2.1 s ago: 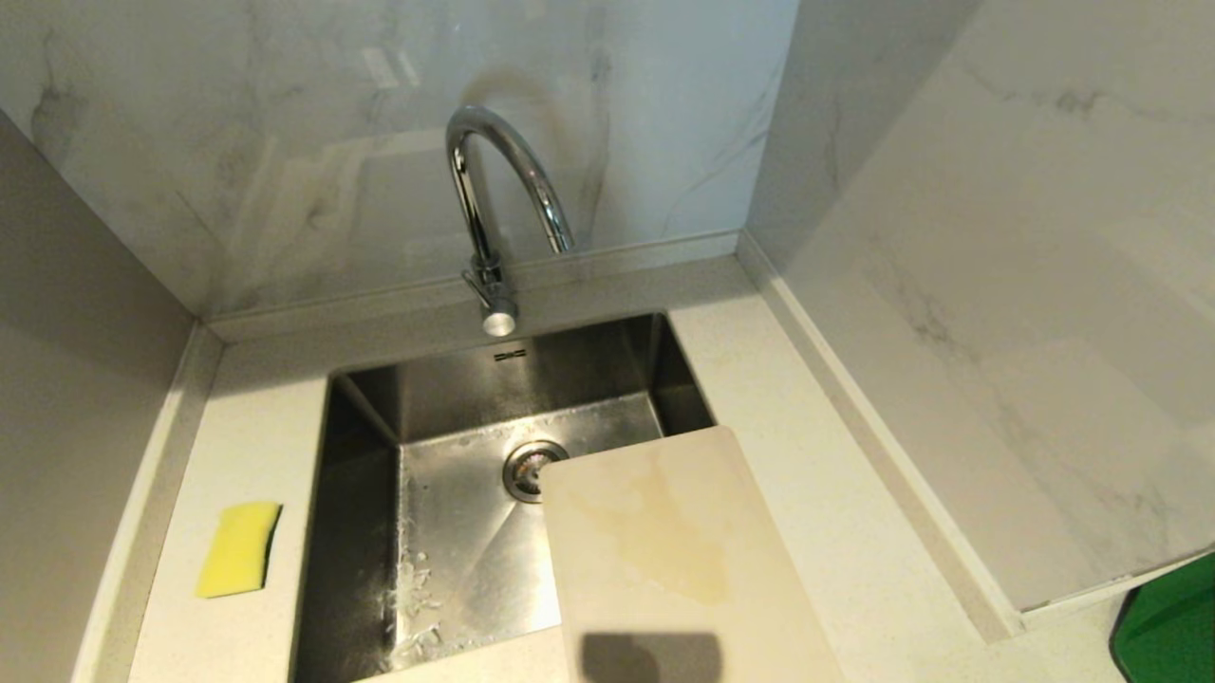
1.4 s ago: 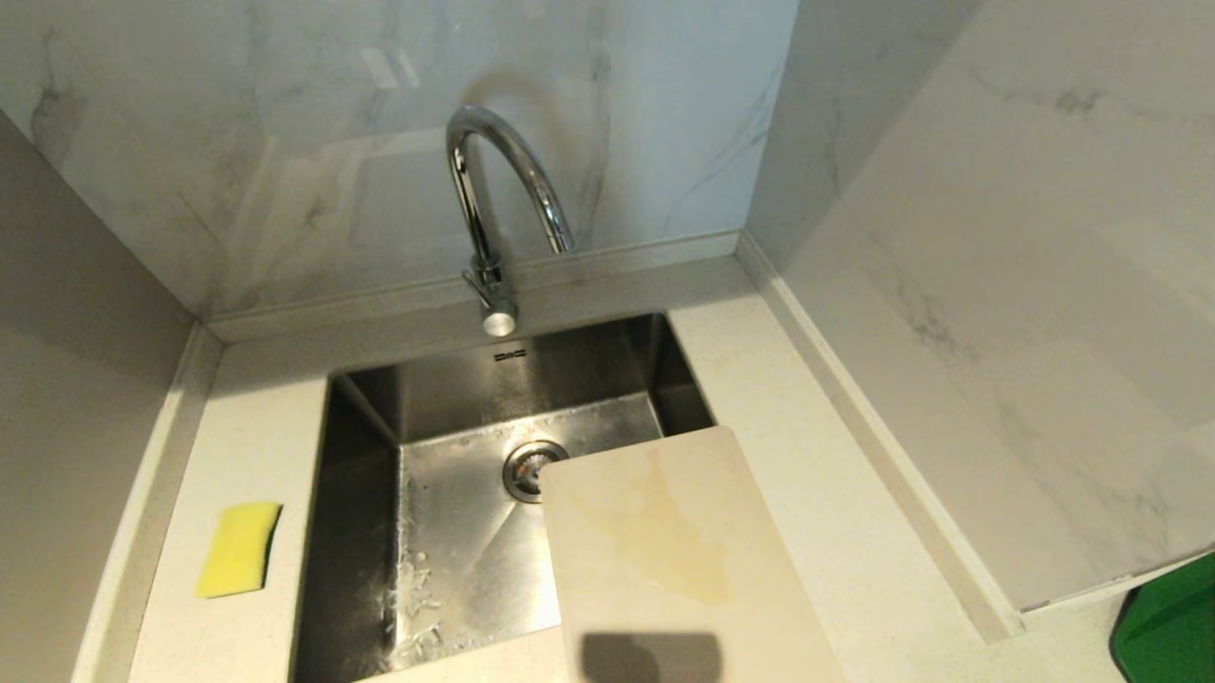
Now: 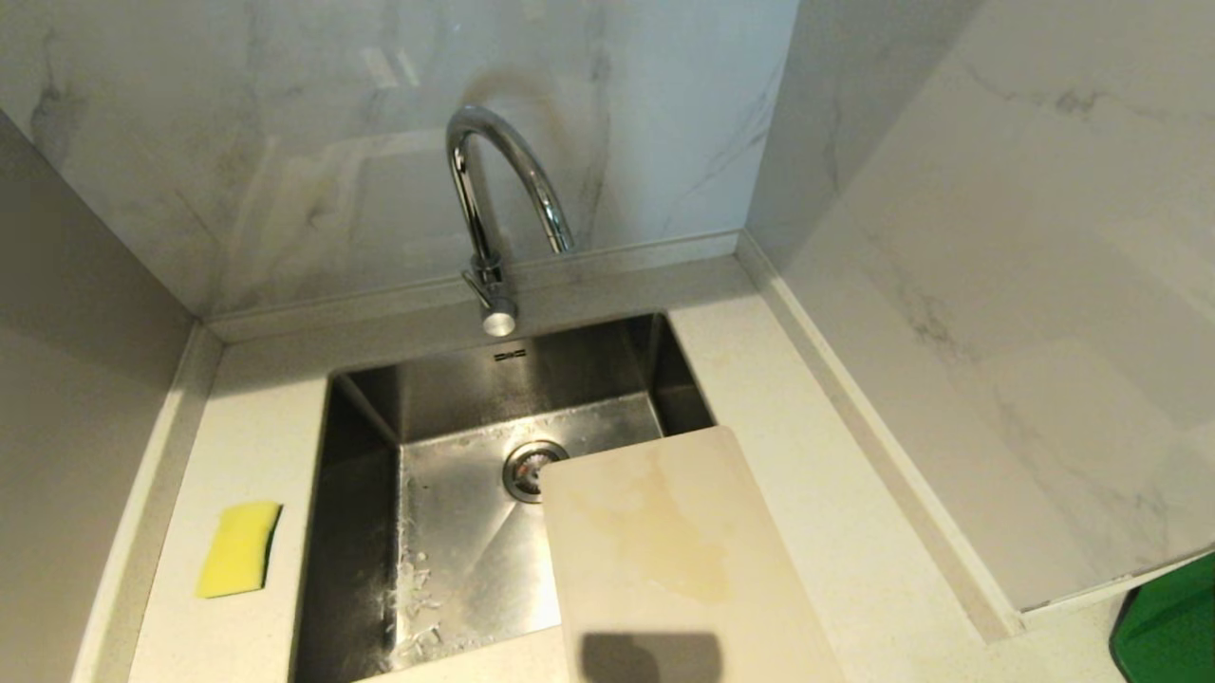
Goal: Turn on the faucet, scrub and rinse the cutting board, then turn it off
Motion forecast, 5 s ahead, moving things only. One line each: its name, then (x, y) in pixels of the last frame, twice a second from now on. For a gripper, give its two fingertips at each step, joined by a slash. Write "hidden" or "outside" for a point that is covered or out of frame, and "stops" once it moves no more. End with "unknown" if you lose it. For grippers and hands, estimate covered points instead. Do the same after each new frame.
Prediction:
robot's left gripper: outside outside (11, 599)/(14, 600) (71, 396)/(73, 397) (242, 337)/(244, 337) (365, 308)/(367, 308) (414, 279)/(415, 279) (434, 283)/(435, 283) (445, 285)/(446, 284) (448, 272)/(449, 271) (461, 274)/(462, 274)

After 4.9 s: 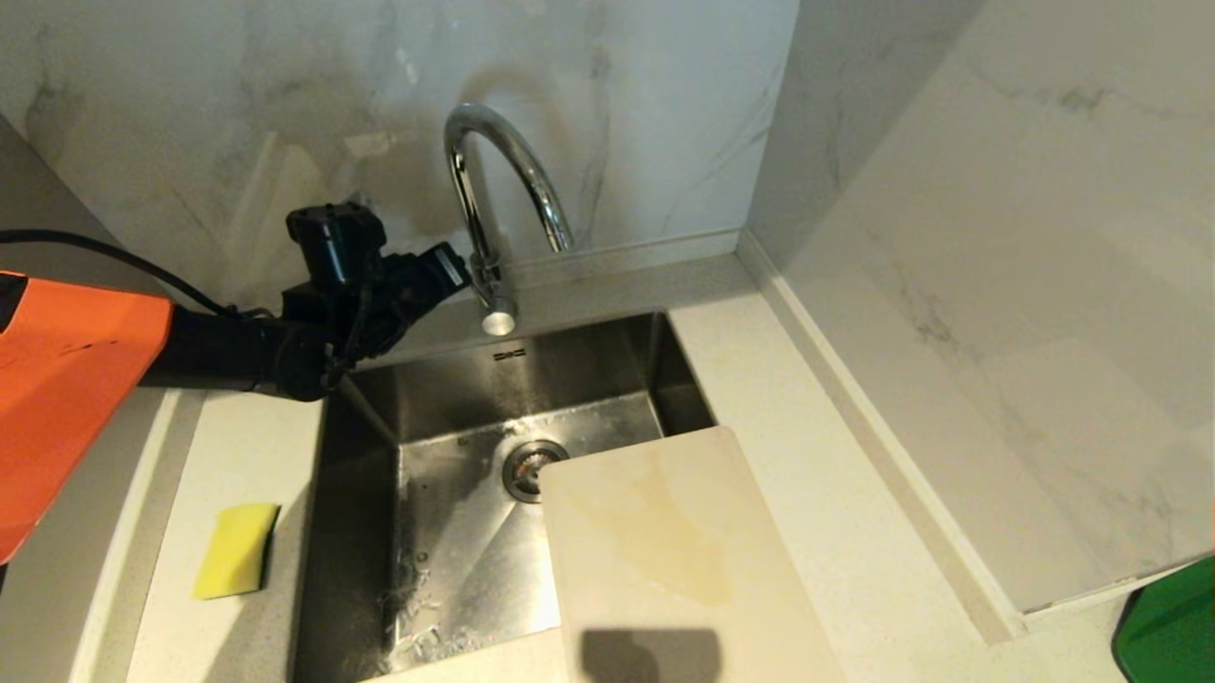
robot's left gripper: (458, 274)/(459, 273) (474, 291)/(475, 290) (471, 299)/(472, 298) (403, 326)/(404, 327) (242, 486)/(244, 486) (147, 588)/(169, 586) (163, 591)/(233, 589) (190, 592)/(270, 583) (185, 597)/(271, 585) (190, 594)/(278, 582) (209, 586)/(269, 578)

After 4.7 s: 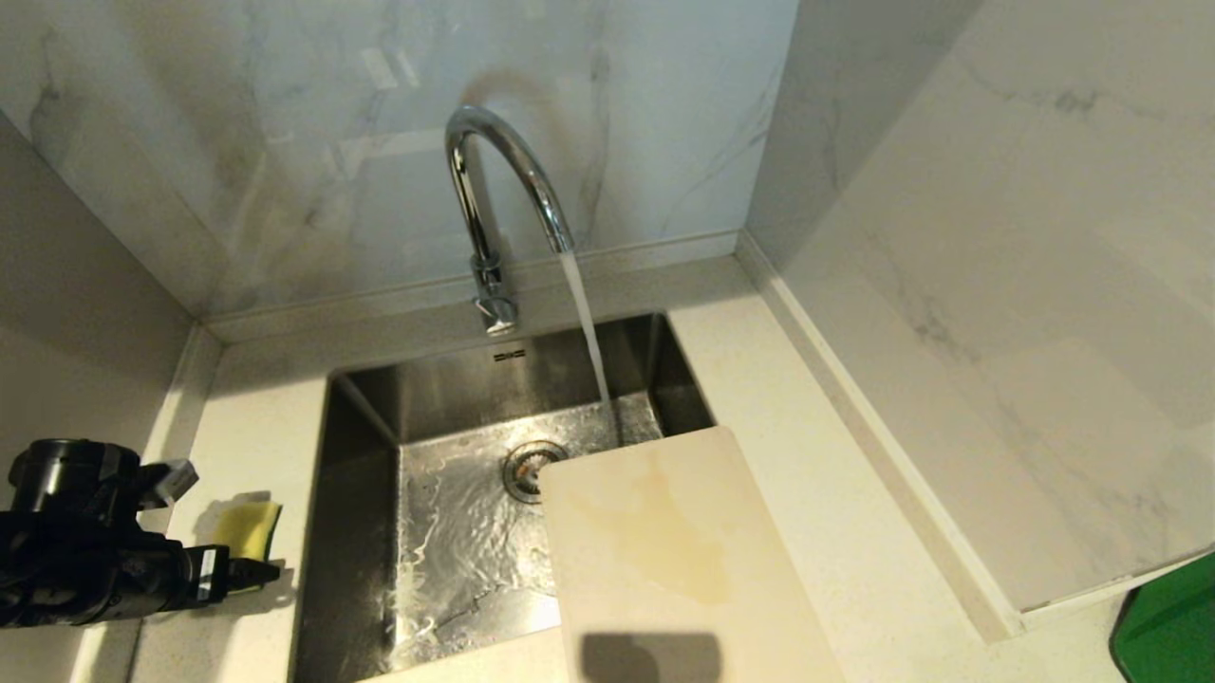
yellow and green sponge: (239, 548) (237, 546) (235, 545) (218, 536) (173, 507) hidden hidden hidden hidden hidden hidden
robot's left gripper: (193, 591)/(280, 579) (218, 587)/(263, 581) (238, 586)/(240, 586) (223, 585)/(226, 585) (184, 555)/(187, 555) (95, 551)/(98, 552) outside outside outside outside outside

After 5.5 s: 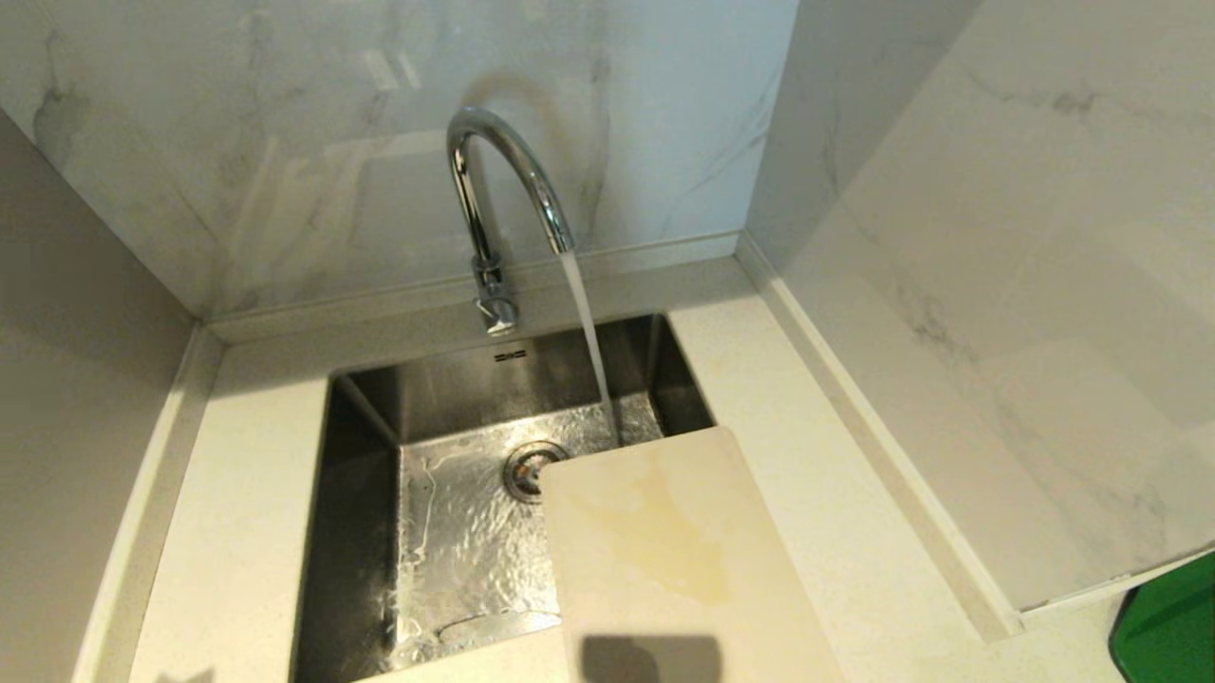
beige cutting board: (678, 588) (678, 586) (681, 541) (685, 493) (687, 471) stops
chrome faucet handle: (495, 315) (495, 313) (504, 281) (514, 247) (518, 231) stops
robot's right gripper: outside outside outside outside outside outside outside (1005, 672)/(1008, 677) (981, 633)/(983, 637) (976, 549)/(979, 553) (910, 575)/(943, 623)

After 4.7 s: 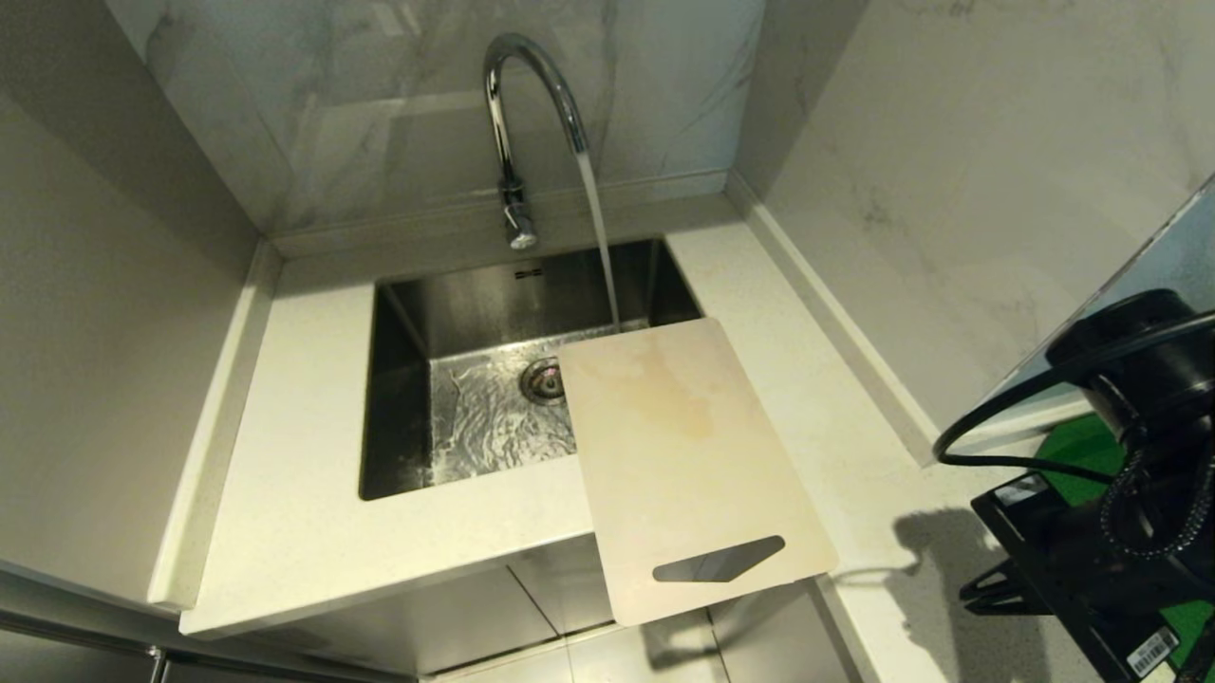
robot's right gripper: (969, 593)/(972, 597) (851, 564)/(903, 638) (772, 569)/(842, 662) (754, 573)/(829, 670) (747, 588)/(825, 681) (735, 582)/(812, 675) (731, 575)/(805, 667) (736, 572)/(807, 662) (734, 571)/(803, 660) (727, 575)/(795, 660) (723, 576)/(789, 659)

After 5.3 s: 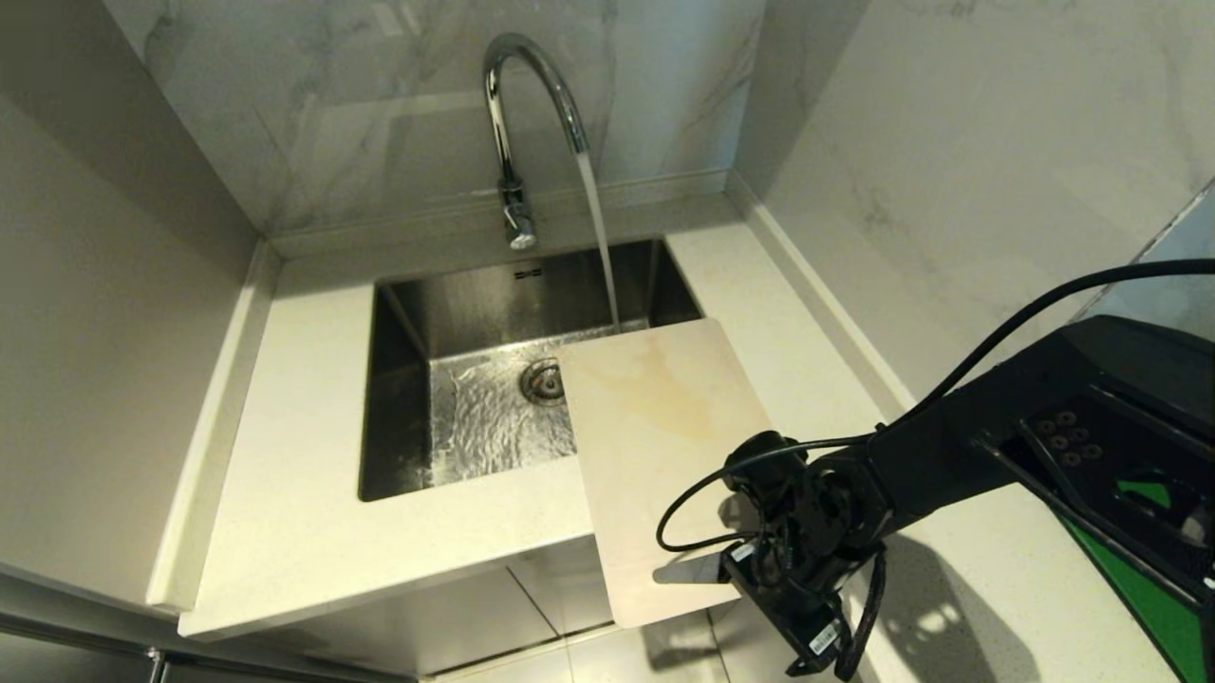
beige cutting board: (687, 471) (689, 479) (666, 498) (678, 502) (707, 515) (731, 513) (758, 465) (781, 403) (800, 360) (794, 304) (797, 294)
robot's right gripper: (725, 583)/(793, 665) (739, 603)/(785, 653) (748, 608)/(764, 624) (772, 586)/(789, 603) (823, 583)/(843, 600) (851, 535)/(874, 548) (873, 443)/(893, 451) (884, 354)/(900, 362) (891, 296)/(905, 303) (887, 239)/(900, 247) (895, 227)/(907, 235)

